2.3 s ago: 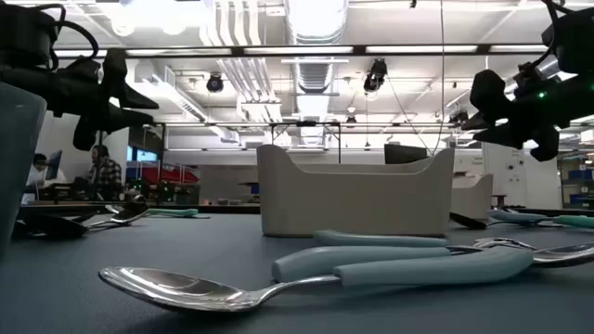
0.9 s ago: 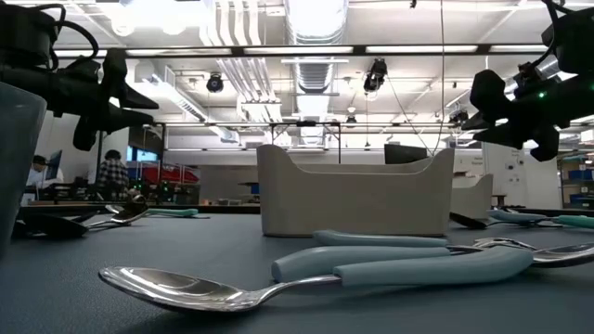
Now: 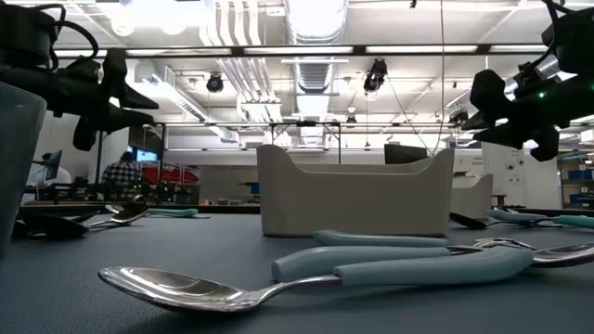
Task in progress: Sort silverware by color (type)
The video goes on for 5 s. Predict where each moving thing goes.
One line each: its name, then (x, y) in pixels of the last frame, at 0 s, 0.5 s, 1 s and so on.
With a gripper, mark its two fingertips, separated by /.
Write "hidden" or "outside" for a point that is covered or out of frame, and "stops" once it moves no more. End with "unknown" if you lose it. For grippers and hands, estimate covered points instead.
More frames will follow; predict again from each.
blue-handled fork: (525, 219) (525, 219) (525, 219) (525, 219) (525, 219) (525, 219) (524, 219) (517, 214) (486, 184) hidden hidden
robot's right gripper: (460, 141)/(471, 147) (458, 138)/(468, 145) (478, 158)/(490, 162) (512, 175)/(512, 181) (522, 198)/(519, 204) (507, 194)/(488, 198) (522, 226)/(502, 227) (517, 222)/(511, 222) (483, 194)/(477, 194) (394, 144)/(393, 144) (394, 179)/(394, 179)

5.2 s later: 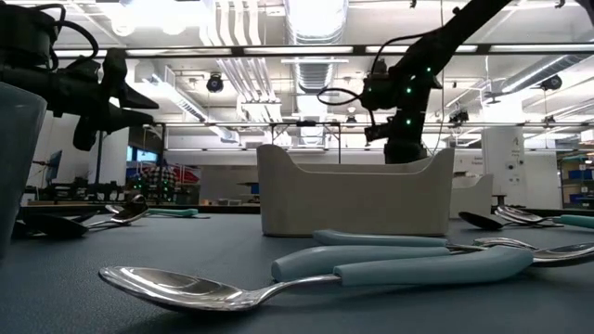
teal-handled spoon: (553, 219) (553, 219) (553, 219) (553, 219) (553, 219) (553, 219) (553, 219) (553, 219) (561, 219) (561, 219) (566, 220)
robot's right gripper: (399, 185)/(399, 184) (399, 159)/(401, 158) (419, 156)/(420, 155) (435, 163)/(436, 162) (435, 164)/(437, 163) (461, 161)/(469, 163) (541, 173)/(547, 172) (557, 219)/(568, 217) (563, 222)/(574, 219) (558, 218)/(570, 216) (577, 225)/(590, 222)

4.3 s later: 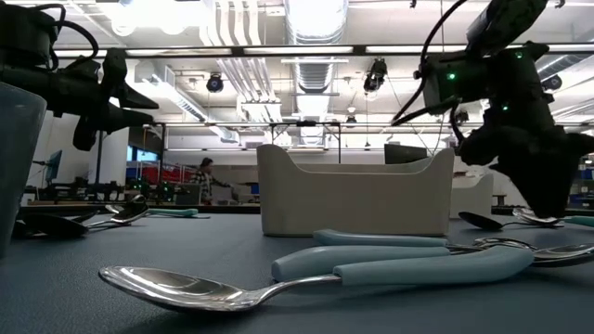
teal-handled spoon: (561, 219) (561, 219) (574, 222) (559, 212) (484, 164) (399, 134) hidden hidden hidden hidden hidden
robot's right gripper: (551, 218)/(563, 216) (560, 218)/(573, 215) (580, 232)/(591, 230) (576, 229)/(576, 229) (461, 160)/(461, 160) (357, 93)/(357, 93) (340, 142)/(340, 142) (345, 117)/(347, 123) (437, 132)/(439, 135) (496, 175)/(491, 177) (517, 207)/(508, 207)

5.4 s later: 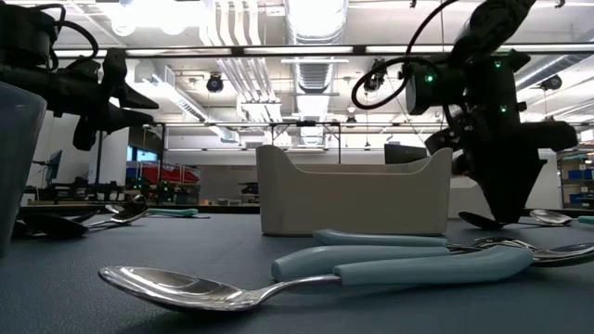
black plastic spoon: (508, 223) (505, 223) (510, 224) (470, 186) (414, 138) (316, 72) (273, 55) (257, 57) (248, 58) stops
robot's left gripper: (152, 117)/(157, 108) (152, 117)/(157, 108) (152, 117)/(157, 107) (152, 116)/(156, 105) (161, 88)/(161, 75) (184, 63)/(183, 47) (217, 64)/(216, 44) (234, 84)/(238, 70) (253, 83)/(258, 72) (257, 79)/(257, 79) (257, 76)/(257, 76)
robot's right gripper: (513, 223)/(504, 222) (509, 232)/(507, 232) (507, 230)/(507, 230) (468, 199)/(468, 199) (408, 140)/(408, 140) (303, 64)/(303, 64) (248, 71)/(249, 71) (249, 48)/(249, 49) (245, 54)/(246, 54) (248, 55)/(248, 56) (268, 58)/(274, 62)

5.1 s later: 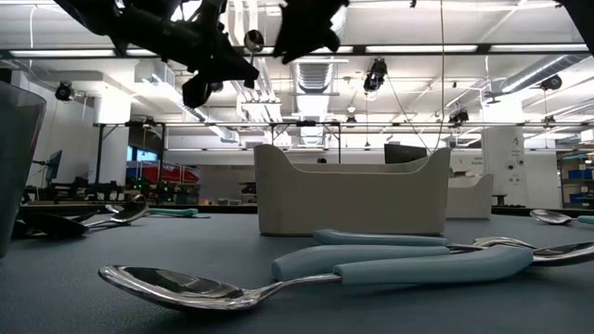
black plastic spoon: (252, 58) (104, 40) (32, 54) hidden hidden hidden hidden hidden hidden hidden hidden
black plastic knife: (58, 224) (58, 224) (58, 224) (58, 224) (58, 224) (58, 224) (58, 224) (58, 224) (58, 224) (58, 215) (85, 225)
robot's left gripper: (257, 74)/(257, 74) (161, 28)/(161, 28) outside outside outside (75, 152)/(78, 151) (64, 197)/(75, 194) (59, 218)/(72, 215) (44, 233)/(56, 231) (72, 209)/(72, 209) (147, 94)/(147, 94)
robot's right gripper: (278, 59)/(286, 64) (333, 58)/(337, 62) (333, 56)/(336, 60) (333, 56)/(337, 60) (335, 60)/(338, 63) (337, 65)/(341, 68) (336, 64)/(339, 67) (330, 62)/(334, 65) stops

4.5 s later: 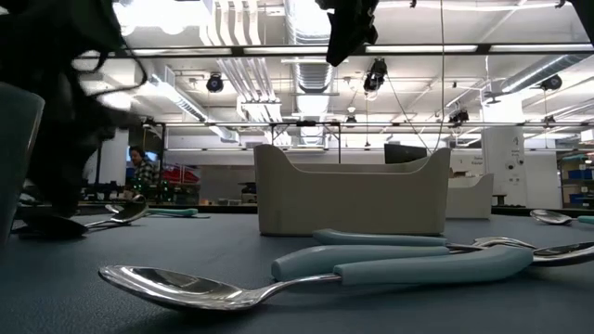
black plastic knife: (58, 215) (85, 225) (85, 225) stops
shiny metal spoon: (97, 222) (97, 222) (97, 222) (97, 222) (97, 222) (97, 222) (97, 222) (97, 222) (93, 222) (86, 222) (79, 223)
robot's left gripper: (72, 209)/(72, 209) (147, 94)/(147, 94) (62, 165)/(62, 165) (50, 185)/(46, 184) (22, 220)/(19, 221) (13, 232)/(10, 233) (13, 235)/(10, 234) (13, 241)/(12, 243) (49, 224)/(49, 226) (45, 229)/(45, 231) (19, 236)/(19, 238)

